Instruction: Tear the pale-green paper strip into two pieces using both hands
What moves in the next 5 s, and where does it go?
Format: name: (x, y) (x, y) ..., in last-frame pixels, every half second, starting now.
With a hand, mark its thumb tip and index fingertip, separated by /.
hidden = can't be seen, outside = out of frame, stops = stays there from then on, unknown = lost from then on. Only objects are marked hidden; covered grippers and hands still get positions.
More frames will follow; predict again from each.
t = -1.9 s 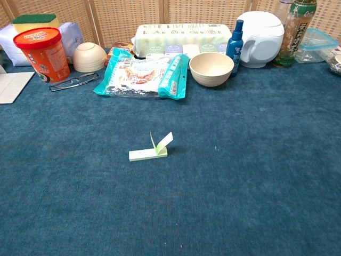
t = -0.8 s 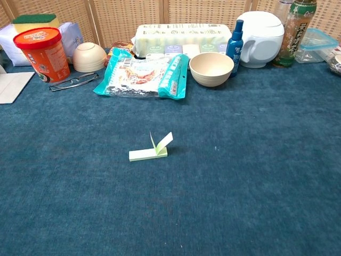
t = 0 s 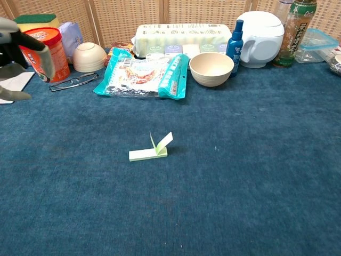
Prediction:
pale-green sticky note pad: (148, 154) (148, 154) (148, 154) (148, 154) (148, 154) (148, 154) (148, 154) (148, 154) (145, 155) (135, 126) (114, 90)
pale-green paper strip: (159, 146) (159, 146) (159, 146) (159, 146) (159, 146) (159, 146) (159, 146) (159, 146) (156, 149) (144, 121) (117, 83)
left robot hand: (30, 97)/(51, 77) (76, 111)/(86, 93) (94, 132)/(101, 116) (113, 143)/(117, 128) (127, 152)/(131, 137) (133, 159)/(136, 145) (135, 162)/(137, 148) (135, 161)/(136, 150) (131, 159)/(134, 149) (119, 128)/(125, 118) (98, 92)/(105, 80)

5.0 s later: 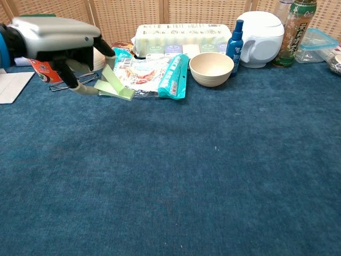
pale-green sticky note pad: (114, 90) (92, 83) (96, 86) (107, 84) (116, 82) (127, 85) (133, 88) (137, 89) (138, 89) (137, 91) (136, 95)
pale-green paper strip: (117, 83) (93, 72) (97, 76) (108, 73) (118, 72) (128, 75) (135, 77) (140, 80) (142, 86) (144, 89) (142, 91)
left robot hand: (98, 92)/(105, 80) (76, 83)/(87, 70) (80, 84)/(93, 71) (90, 81)/(104, 69) (100, 80)/(113, 67) (110, 83)/(124, 69) (115, 85)/(130, 72) (120, 87)/(134, 73) (121, 88)/(133, 74) (120, 89)/(131, 76) (121, 93)/(131, 80)
right robot hand: outside (300, 140)/(289, 79) (262, 115)/(256, 58) (227, 89)/(223, 41) (203, 91)/(192, 49) (184, 94)/(170, 55) (168, 98)/(154, 62) (156, 98)/(142, 65) (150, 100)/(135, 71) (148, 101)/(133, 75) (143, 102)/(131, 78)

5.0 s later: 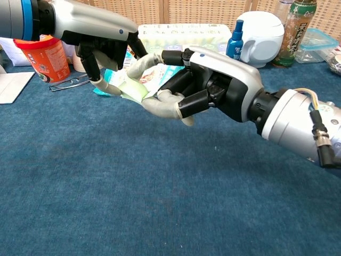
pale-green sticky note pad: (136, 95) (135, 99) (136, 99) (138, 95) (137, 91) (137, 91) (138, 93) (138, 94) (139, 96) (137, 97) (129, 99)
pale-green paper strip: (142, 91) (139, 90) (141, 91) (143, 89) (142, 84) (141, 83) (143, 86) (146, 88) (149, 89) (152, 87) (156, 89)
left robot hand: (121, 93)/(131, 80) (120, 96)/(129, 84) (120, 96)/(130, 85) (122, 93)/(132, 81) (120, 89)/(129, 79) (121, 90)/(130, 79) (121, 91)/(130, 80) (121, 93)/(131, 82) (121, 94)/(131, 84) (120, 96)/(131, 87) (113, 101)/(123, 91)
right robot hand: (143, 102)/(131, 78) (146, 100)/(134, 77) (150, 102)/(136, 75) (144, 107)/(133, 78) (148, 103)/(137, 76) (148, 98)/(137, 76) (151, 92)/(138, 79) (152, 89)/(139, 85) (151, 89)/(143, 89) (153, 87)/(147, 89) (157, 88)/(152, 89)

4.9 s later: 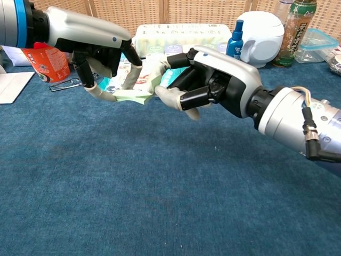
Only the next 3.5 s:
pale-green sticky note pad: (133, 97) (117, 110) (101, 104) (87, 104) (85, 120) (93, 135) stops
pale-green paper strip: (153, 87) (169, 97) (182, 123) (186, 140) (181, 142) stops
left robot hand: (116, 100)/(126, 89) (101, 107)/(111, 99) (86, 103)/(95, 94) (77, 96)/(88, 90) (69, 88)/(81, 85) (56, 86)/(66, 81) outside outside
right robot hand: (156, 89)/(150, 89) (165, 87)/(159, 90) (198, 95)/(184, 73) (229, 95)/(210, 58) (255, 83)/(239, 46) (283, 72)/(270, 34) (312, 65)/(301, 27) (337, 58)/(331, 32)

